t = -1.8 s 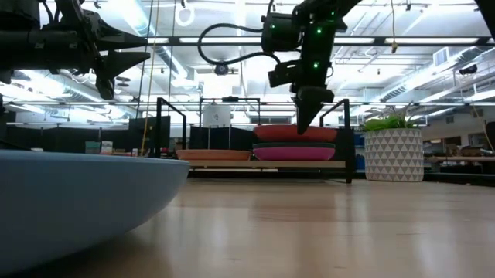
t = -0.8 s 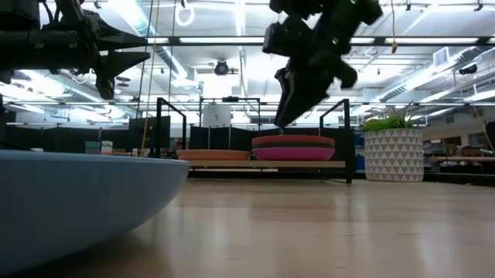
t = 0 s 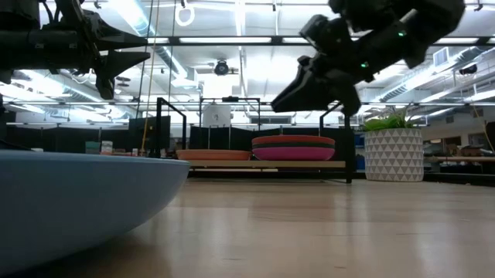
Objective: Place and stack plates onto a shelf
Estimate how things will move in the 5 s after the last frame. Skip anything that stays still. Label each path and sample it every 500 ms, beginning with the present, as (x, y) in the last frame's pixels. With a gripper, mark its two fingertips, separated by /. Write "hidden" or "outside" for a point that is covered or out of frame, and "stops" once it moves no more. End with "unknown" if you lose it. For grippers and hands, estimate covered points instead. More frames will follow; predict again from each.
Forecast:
pale green plate: hidden hidden hidden hidden hidden hidden hidden (154, 122) (214, 96) (210, 141) (210, 150)
robot's left gripper: (150, 55)/(148, 43) (150, 55)/(148, 44) (164, 49)/(164, 39) (174, 66)/(176, 56) (133, 132)/(139, 130) (102, 176)/(110, 178) (100, 180)/(101, 180) (205, 71)/(205, 71) (224, 95)/(224, 95) (219, 137)/(220, 137) (219, 127)/(223, 128)
robot's right gripper: (271, 109)/(270, 107) (322, 111)/(319, 108) (335, 104)/(332, 102) (334, 104)/(331, 101) (332, 107)/(331, 105) (332, 107)/(331, 104) (333, 107)/(331, 105) (333, 107)/(331, 105) (334, 110)/(332, 107) stops

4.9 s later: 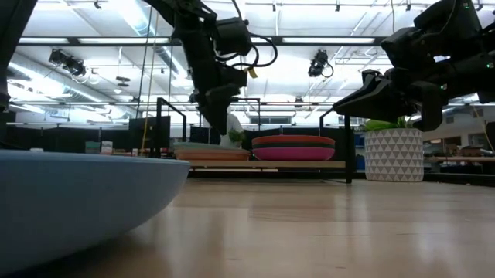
robot's left gripper: (220, 133)/(224, 134) (194, 103)/(196, 103) (160, 76)/(163, 76) (130, 110)/(133, 111) (113, 150)/(118, 151) (106, 166)/(112, 167) (107, 171)/(111, 173) (109, 170)/(111, 172) (116, 162)/(118, 164) (105, 161)/(109, 166) (96, 177)/(97, 178)

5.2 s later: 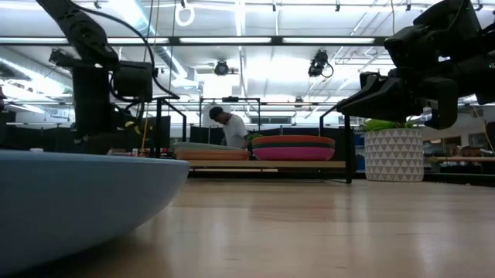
peach plate: hidden (105, 113) (187, 62) (210, 118) (211, 137) (210, 145) (210, 148) stops
robot's left gripper: (98, 176)/(98, 176) (130, 114)/(130, 115) (200, 60)/(200, 60) (230, 115)/(231, 115) (223, 134)/(223, 134) (220, 133)/(223, 134) (202, 130)/(206, 133) (190, 135)/(192, 140) (204, 125)/(206, 128) (157, 108)/(158, 97) (154, 138)/(147, 130)

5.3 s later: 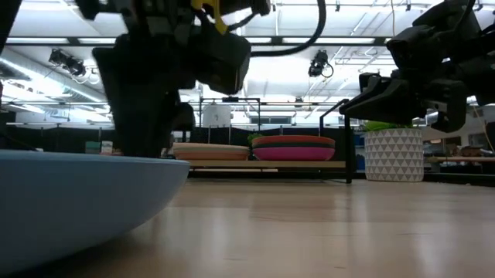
blue plate: (68, 205) (78, 205) (153, 179) (235, 144) (260, 105) (268, 116) (280, 122) (288, 132) (289, 138) stops
robot's left gripper: (140, 171)/(129, 159) (152, 180)/(137, 174) (165, 179)/(164, 179) (214, 133)/(214, 133) (233, 98)/(233, 98) (234, 116)/(234, 116) (253, 120)/(253, 120) (255, 126)/(256, 125) (262, 115)/(268, 113) (248, 98)/(251, 92) (180, 118)/(182, 111)

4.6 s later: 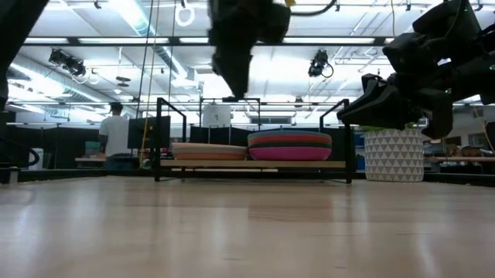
peach plate: hidden hidden hidden hidden hidden hidden (8, 172) (84, 148) (179, 118) (215, 117) (213, 134)
robot's left gripper: (240, 99)/(243, 93) (150, 122)/(151, 115) (3, 121)/(6, 118) outside outside outside outside (166, 61)/(166, 61) (214, 96)/(214, 96) (217, 120)/(217, 120) (207, 133)/(207, 133)
robot's right gripper: (340, 120)/(337, 117) (337, 111)/(334, 107) (332, 97)/(329, 94) (328, 89)/(325, 86) (327, 90)/(324, 87) (327, 91)/(324, 88) (327, 90)/(324, 88) (328, 92)/(325, 90) (336, 103)/(332, 102) (338, 121)/(334, 119) (339, 122)/(335, 120)

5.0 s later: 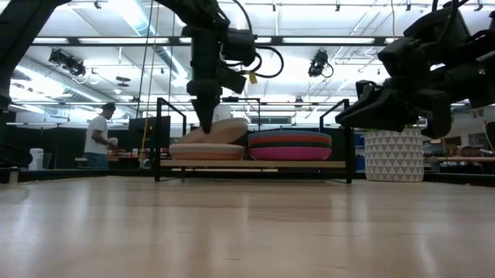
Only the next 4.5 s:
peach plate: (213, 134) (209, 135) (206, 139) (206, 141) (206, 143) stops
robot's left gripper: (207, 133)/(207, 133) (194, 130)/(194, 130) (192, 142)/(191, 142) (199, 136)/(197, 138) (199, 128)/(197, 130) (209, 130)/(208, 133) (216, 117)/(216, 120) (227, 64)/(228, 62) (194, 71)/(194, 71) (180, 76)/(180, 76)
robot's right gripper: (339, 122)/(335, 120) (338, 119)/(334, 117) (339, 121)/(335, 119) (339, 122)/(335, 120) (339, 123)/(335, 120) (339, 123)/(335, 120) (339, 122)/(335, 120) (341, 127)/(337, 124) (328, 92)/(326, 92) (337, 85)/(335, 86)

